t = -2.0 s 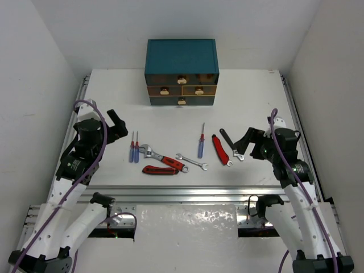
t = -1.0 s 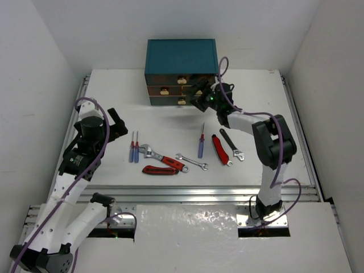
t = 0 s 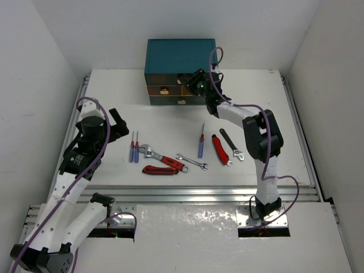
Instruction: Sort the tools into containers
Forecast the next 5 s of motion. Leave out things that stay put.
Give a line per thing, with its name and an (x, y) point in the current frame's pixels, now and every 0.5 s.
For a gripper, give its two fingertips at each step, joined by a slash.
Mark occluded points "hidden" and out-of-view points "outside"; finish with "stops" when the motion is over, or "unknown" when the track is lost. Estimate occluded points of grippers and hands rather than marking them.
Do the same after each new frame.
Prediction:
wide transparent drawer: (182, 77) (183, 87) (185, 91) stops
blue and red screwdriver: (201, 142) (201, 142) (201, 142) (201, 142) (201, 142) (192, 141) (172, 126) (160, 87) (176, 82) (186, 95) (186, 96)
robot's left gripper: (102, 130)/(123, 122) (102, 130)/(123, 123) (102, 130)/(122, 123) (102, 130)/(123, 123) (102, 130)/(123, 123) (103, 131)/(124, 123) (104, 131)/(124, 123) (105, 130)/(125, 123) (107, 130)/(127, 123) (113, 133)/(132, 125) (121, 151)/(132, 145)
robot's right gripper: (180, 78)/(182, 81) (182, 92)/(184, 95) (178, 98)/(186, 107) (184, 124)/(200, 127) (196, 145)/(206, 146) (198, 147)/(201, 147) (174, 148)/(175, 146) (169, 79)/(171, 76) (187, 75)/(189, 73) (185, 77)/(198, 59) (193, 143)/(206, 131)

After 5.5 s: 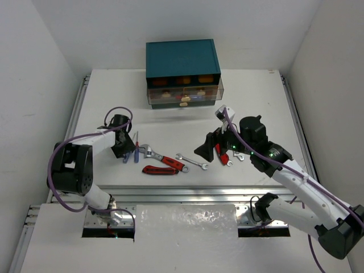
blue and red screwdriver: (130, 148) (121, 138) (118, 121) hidden hidden hidden (178, 97) stops
robot's left gripper: (125, 155)/(131, 152) (122, 155)/(124, 154) (145, 73)/(147, 72) (165, 63)/(167, 65) (171, 75)/(175, 77) (143, 66)/(167, 69) (116, 149)/(130, 141) (123, 154)/(134, 147) (128, 157)/(136, 152) (133, 154)/(135, 153) (141, 108)/(143, 107)
robot's right gripper: (195, 151)/(207, 139) (193, 153)/(204, 141) (207, 142)/(223, 131) (213, 146)/(230, 134) (213, 148)/(230, 136) (211, 148)/(227, 137) (206, 155)/(221, 145) (202, 159)/(215, 148) (200, 160)/(212, 149) (199, 160)/(212, 149) (204, 156)/(218, 145)

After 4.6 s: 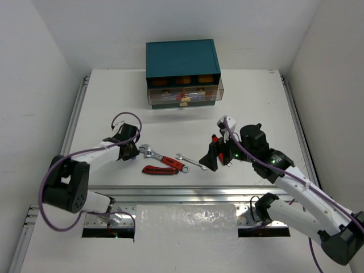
wide transparent drawer: (185, 92) (185, 92) (185, 92) (185, 92) (185, 92) (185, 91) (184, 86) (183, 80) stops
blue and red screwdriver: (132, 145) hidden hidden hidden (181, 92) (181, 91) (177, 88) hidden hidden hidden hidden
robot's left gripper: (132, 155)/(134, 153) (152, 82)/(155, 82) (168, 79)/(171, 81) (167, 75)/(179, 88) (127, 76)/(153, 75) (130, 139)/(151, 142) (133, 138)/(153, 142) (134, 138)/(154, 143) (134, 138)/(154, 143) (135, 138)/(154, 143) (138, 139)/(157, 144)
robot's right gripper: (199, 161)/(211, 149) (208, 153)/(223, 142) (210, 154)/(226, 143) (210, 155)/(225, 144) (202, 135)/(206, 134) (182, 98)/(182, 98) (170, 94)/(170, 94) (162, 87)/(162, 87) (166, 98)/(170, 96) (206, 90)/(219, 94) (203, 87)/(211, 95)

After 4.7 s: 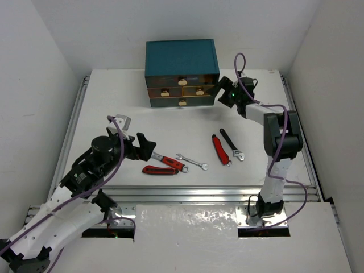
small yellow-framed drawer: (200, 91) (200, 91) (199, 96) (198, 102) (197, 105) stops
red utility knife: (220, 150) (220, 150) (220, 150) (220, 150) (220, 150) (220, 150) (220, 150) (220, 146) (216, 127) (205, 97) (199, 99)
robot's right gripper: (207, 91)/(217, 98) (200, 89)/(206, 96) (197, 92)/(199, 95) (194, 105)/(196, 108) (191, 110)/(198, 117) (209, 134)/(220, 135) (215, 150)/(224, 148) (217, 149)/(222, 148) (218, 133)/(223, 131) (200, 88)/(204, 86) (194, 91)/(207, 82)

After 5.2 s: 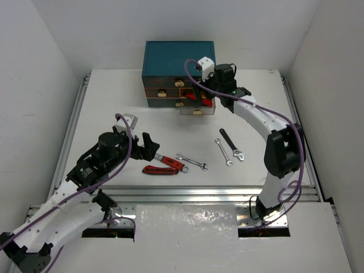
small yellow-framed drawer: (197, 105) (197, 105) (197, 105) (197, 105) (197, 105) (197, 105) (197, 105) (197, 105) (197, 101) (197, 95) (197, 93)
red utility knife: (197, 99) (197, 99) (197, 99) (197, 99) (197, 99) (197, 99) (198, 99) (198, 98) (198, 95) (197, 92) hidden
red and black utility knife: (160, 170) (160, 170) (160, 170) (162, 161) (164, 145) (188, 103) (195, 93) (196, 101) (195, 100) (195, 95) hidden
robot's left gripper: (139, 139)/(158, 145) (128, 138)/(148, 139) (103, 138)/(123, 132) (104, 138)/(125, 132) (103, 138)/(124, 133) (108, 137)/(129, 133) (112, 136)/(133, 134) (113, 136)/(134, 134) (115, 136)/(135, 134) (118, 136)/(139, 135) (121, 135)/(142, 135)
robot's right gripper: (194, 94)/(208, 84) (179, 141)/(189, 130) (159, 172)/(164, 159) (156, 177)/(158, 169) (160, 170)/(162, 165) (185, 96)/(189, 92) (191, 91)/(197, 86) (202, 103)/(207, 101) (197, 109)/(197, 109) (195, 91)/(195, 91) (191, 92)/(191, 92)

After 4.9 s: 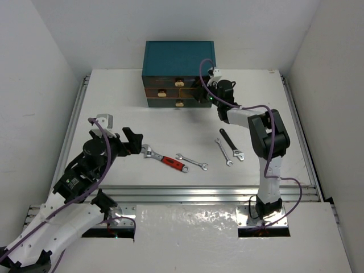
small red-framed drawer: (162, 93) (162, 93) (162, 93) (162, 92) (162, 91) (162, 91) (162, 102) stops
robot's right gripper: (191, 92)/(191, 92) (170, 103)/(178, 101) (158, 101)/(166, 108) (161, 91)/(167, 99) (161, 90)/(165, 94) (161, 90)/(162, 93) (161, 107)/(162, 109) (163, 119)/(170, 127) (188, 134)/(205, 130) (218, 143)/(227, 140) (221, 150)/(223, 149)

